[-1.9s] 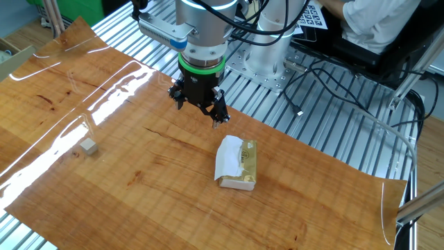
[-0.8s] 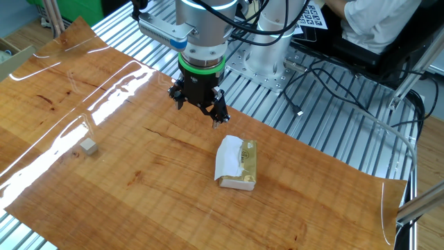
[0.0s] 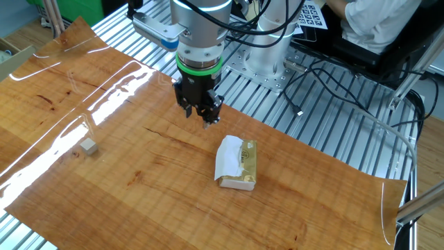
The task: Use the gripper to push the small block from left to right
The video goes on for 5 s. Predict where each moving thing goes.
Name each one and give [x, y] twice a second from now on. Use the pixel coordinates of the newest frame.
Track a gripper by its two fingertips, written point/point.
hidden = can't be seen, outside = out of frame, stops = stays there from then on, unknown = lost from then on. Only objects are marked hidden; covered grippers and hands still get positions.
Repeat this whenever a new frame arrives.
gripper: [209, 126]/[186, 112] [199, 122]/[195, 119] [186, 124]/[186, 124] [171, 127]/[171, 127] [159, 127]/[159, 127] [147, 127]/[147, 127] [135, 128]/[135, 128] [123, 130]/[123, 130] [119, 136]/[119, 136] stops

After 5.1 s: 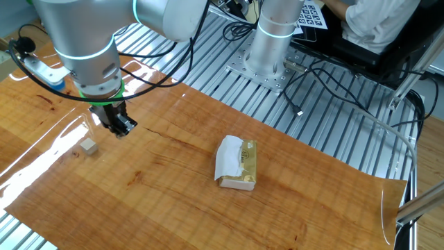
gripper: [120, 135]/[120, 135] [121, 135]/[121, 135] [115, 133]/[115, 133] [94, 132]/[94, 132] [85, 132]/[85, 132] [80, 135]/[80, 135] [78, 138]/[78, 138] [79, 138]/[79, 138] [79, 140]/[79, 140] [80, 141]/[80, 141] [83, 142]/[83, 142]

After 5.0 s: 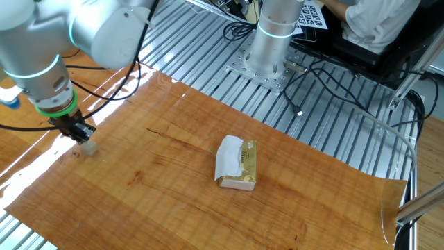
small wooden block: [89, 148] [94, 150] [101, 155] [113, 162] [124, 168] [129, 172] [136, 178] [142, 184] [147, 185] stops
gripper: [84, 142]/[84, 142] [89, 144]/[89, 144] [97, 150]/[97, 150] [108, 157]/[108, 157] [119, 162]/[119, 162] [127, 165]/[127, 165] [132, 171]/[132, 171] [138, 176]/[138, 176] [144, 178]/[144, 178] [141, 178]/[141, 178] [117, 167]/[117, 167]

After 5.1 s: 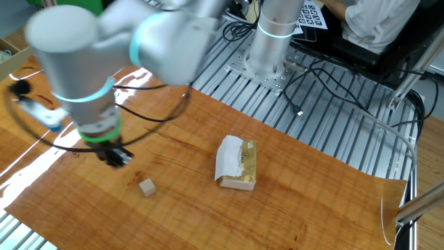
small wooden block: [147, 187] [147, 187] [147, 187] [147, 187] [147, 187] [147, 187] [147, 188] [148, 189] [149, 190] [152, 192] [158, 198]
gripper: [117, 167]/[117, 167] [112, 169]/[112, 169] [119, 172]/[119, 172] [106, 164]/[106, 164] [106, 162]/[106, 162] [105, 163]/[105, 163] [114, 169]/[114, 169] [128, 176]/[128, 176] [138, 180]/[138, 180] [147, 184]/[147, 184] [157, 191]/[157, 191]

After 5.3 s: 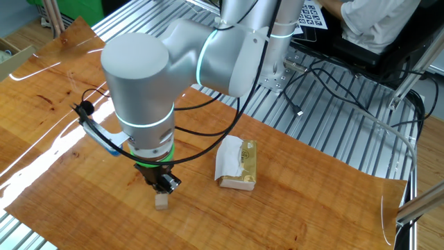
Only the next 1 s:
gripper: [161, 191]/[161, 191] [161, 178]/[161, 178] [158, 167]/[158, 167]

